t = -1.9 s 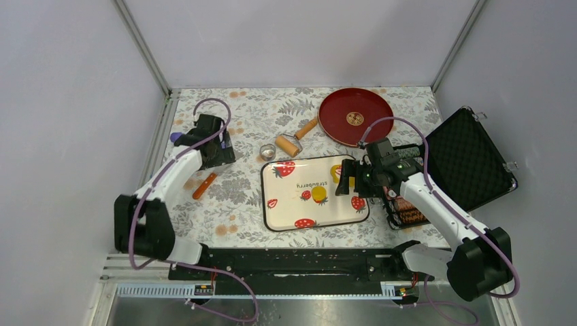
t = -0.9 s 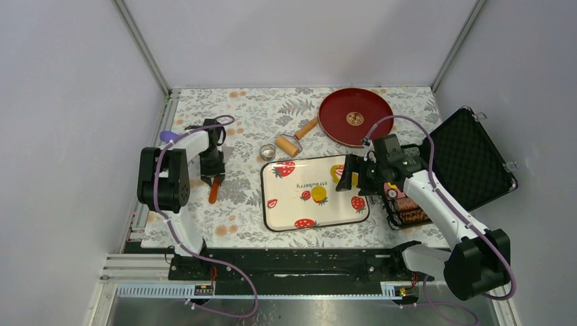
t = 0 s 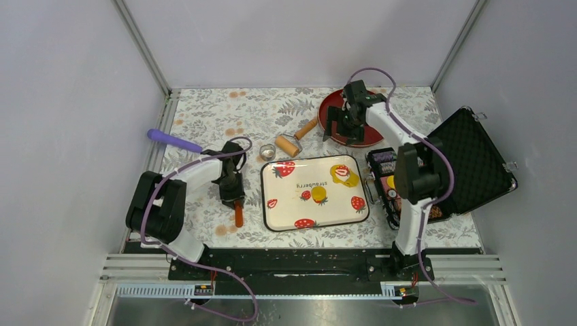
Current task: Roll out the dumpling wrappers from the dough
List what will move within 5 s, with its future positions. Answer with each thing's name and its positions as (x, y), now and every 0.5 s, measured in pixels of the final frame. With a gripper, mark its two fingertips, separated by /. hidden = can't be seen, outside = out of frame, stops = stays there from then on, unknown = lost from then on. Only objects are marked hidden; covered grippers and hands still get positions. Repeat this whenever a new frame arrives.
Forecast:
orange-handled metal scraper: (237, 198) (239, 201) (241, 203) (242, 204) (246, 206) (255, 213) (256, 217) (251, 219) (251, 221) (244, 215) (245, 213)
round red plate: (355, 117) (354, 119) (353, 121) (340, 129) (334, 133) stops
robot's left gripper: (237, 207)/(242, 206) (241, 211)/(246, 211) (241, 212)/(247, 211) (241, 212)/(247, 211) (243, 213)/(249, 213) (251, 219)/(256, 219) (250, 224)/(259, 223) (247, 227)/(253, 227) (248, 229)/(252, 229) (242, 227)/(248, 226) (241, 220)/(246, 220)
robot's right gripper: (325, 140)/(346, 144) (322, 125)/(341, 131) (315, 139)/(335, 145) (309, 152)/(329, 158) (311, 157)/(331, 163) (315, 156)/(336, 162) (325, 180)/(347, 185) (327, 181)/(349, 185) (328, 185)/(350, 189) (329, 188)/(350, 191) (340, 190)/(363, 194)

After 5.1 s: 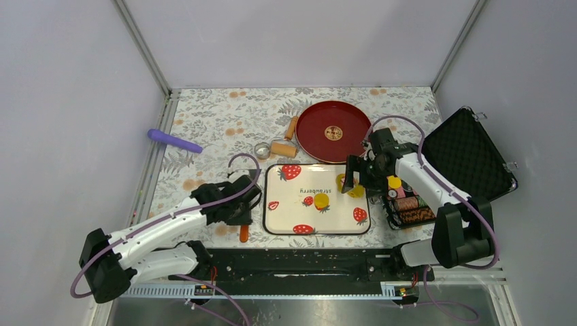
orange-handled metal scraper: (246, 213) (269, 224) (280, 239) (287, 244) (291, 243) (292, 240) (293, 238) (294, 235) (291, 233) stops
robot's left gripper: (243, 221)/(248, 220) (262, 228)/(268, 230) (272, 244)/(276, 247) (278, 249)/(282, 252) (281, 248)/(285, 251) (281, 245)/(285, 248) (282, 243)/(287, 246) (284, 241)/(288, 244) (280, 237)/(284, 240) stops
robot's right gripper: (343, 191)/(366, 195) (351, 205)/(374, 209) (352, 208)/(373, 212) (354, 208)/(371, 212) (356, 210)/(369, 212) stops

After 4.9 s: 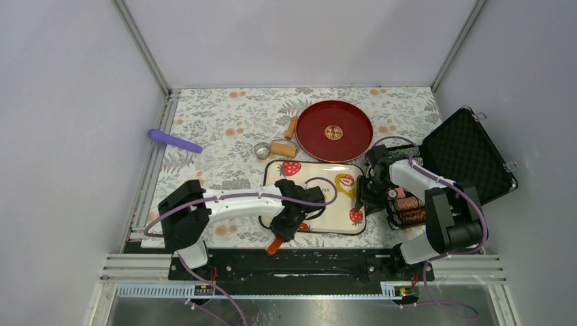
orange-handled metal scraper: (290, 231) (292, 230) (293, 228) (293, 226) (296, 227) (298, 228) (300, 228) (301, 227) (302, 225) (303, 222) (300, 212)
robot's left gripper: (279, 236)/(284, 239) (281, 236)/(285, 239) (283, 230)/(288, 233) (280, 234)/(284, 237) (281, 236)/(285, 240) (286, 235)/(291, 238) (287, 235)/(292, 238) (292, 233)/(296, 236) (294, 231)/(299, 234) (294, 227)/(299, 230) (292, 218)/(297, 221)
robot's right gripper: (355, 211)/(365, 213) (355, 211)/(365, 213) (355, 211)/(365, 214) (354, 211)/(364, 214) (354, 211)/(364, 214) (354, 211)/(364, 214) (354, 211)/(364, 214) (353, 211)/(364, 214) (353, 211)/(364, 214) (346, 205)/(366, 210) (346, 201)/(368, 205)

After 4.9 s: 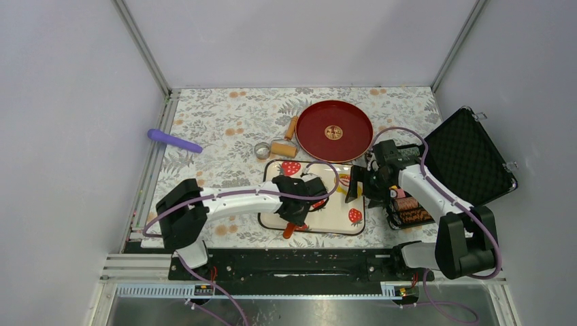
orange-handled metal scraper: (300, 213) (299, 211) (296, 205) (296, 196) (301, 184) (304, 194) (302, 210) (302, 209) (301, 208) (301, 208) (300, 199)
robot's left gripper: (292, 220)/(297, 222) (291, 219)/(296, 221) (289, 212)/(294, 214) (288, 205)/(293, 207) (294, 193)/(299, 195) (299, 197)/(304, 199) (301, 218)/(302, 218) (299, 215)/(310, 219) (286, 217)/(300, 223) (291, 220)/(297, 223) (290, 212)/(296, 215)
robot's right gripper: (346, 201)/(368, 205) (346, 201)/(368, 206) (346, 200)/(368, 205) (345, 198)/(367, 202) (344, 190)/(366, 195) (344, 187)/(365, 191) (344, 189)/(366, 193) stops

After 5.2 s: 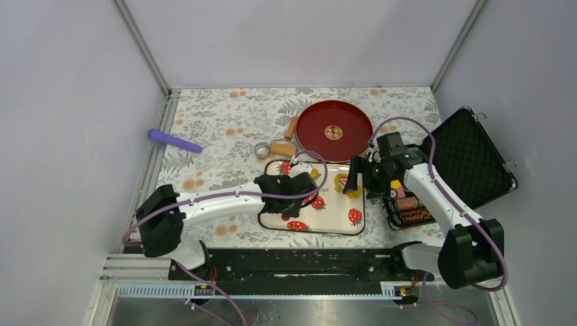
orange-handled metal scraper: (298, 194) (298, 186) (306, 177) (313, 168) (320, 160) (326, 153) (326, 153) (324, 156) (322, 155) stops
yellow dough disc: (312, 174) (311, 168) (315, 161) hidden hidden hidden hidden hidden hidden hidden hidden
robot's left gripper: (288, 207)/(294, 209) (288, 198)/(295, 201) (294, 188)/(301, 190) (307, 173)/(314, 175) (311, 163)/(317, 166) (315, 160)/(320, 163) (314, 161)/(320, 164) (311, 165)/(317, 168) (309, 163)/(314, 165) (312, 159)/(318, 162) (312, 165)/(317, 168)
robot's right gripper: (344, 192)/(366, 196) (344, 190)/(366, 195) (343, 185)/(365, 190) (342, 166)/(363, 172) (343, 152)/(360, 160) (339, 146)/(355, 154) (341, 140)/(345, 143) (342, 141)/(343, 142) (337, 155)/(338, 156) (335, 164)/(335, 164) (341, 151)/(342, 151)

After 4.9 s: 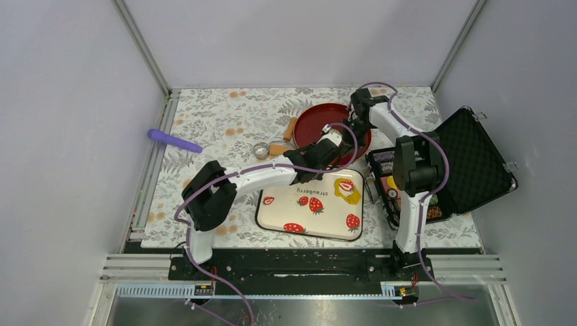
orange-handled metal scraper: (320, 158) (320, 158) (320, 158) (320, 156) (319, 153) hidden hidden hidden hidden (235, 196) (234, 196)
robot's left gripper: (312, 165)/(317, 168) (312, 165)/(317, 168) (311, 165)/(316, 169) (310, 165)/(316, 168) (310, 161)/(315, 164) (302, 150)/(309, 153) (280, 154)/(286, 157) (231, 173)/(239, 173) (229, 195)/(236, 195) (229, 206)/(239, 205) (223, 186)/(247, 177)
robot's right gripper: (340, 155)/(341, 156) (331, 145)/(334, 147) (328, 146)/(329, 147) (328, 145)/(329, 146) (328, 146)/(329, 146) (327, 148)/(329, 148) (331, 157)/(334, 158) (340, 171)/(349, 175) (342, 186)/(362, 192) (343, 193)/(365, 199) (353, 186)/(376, 189)

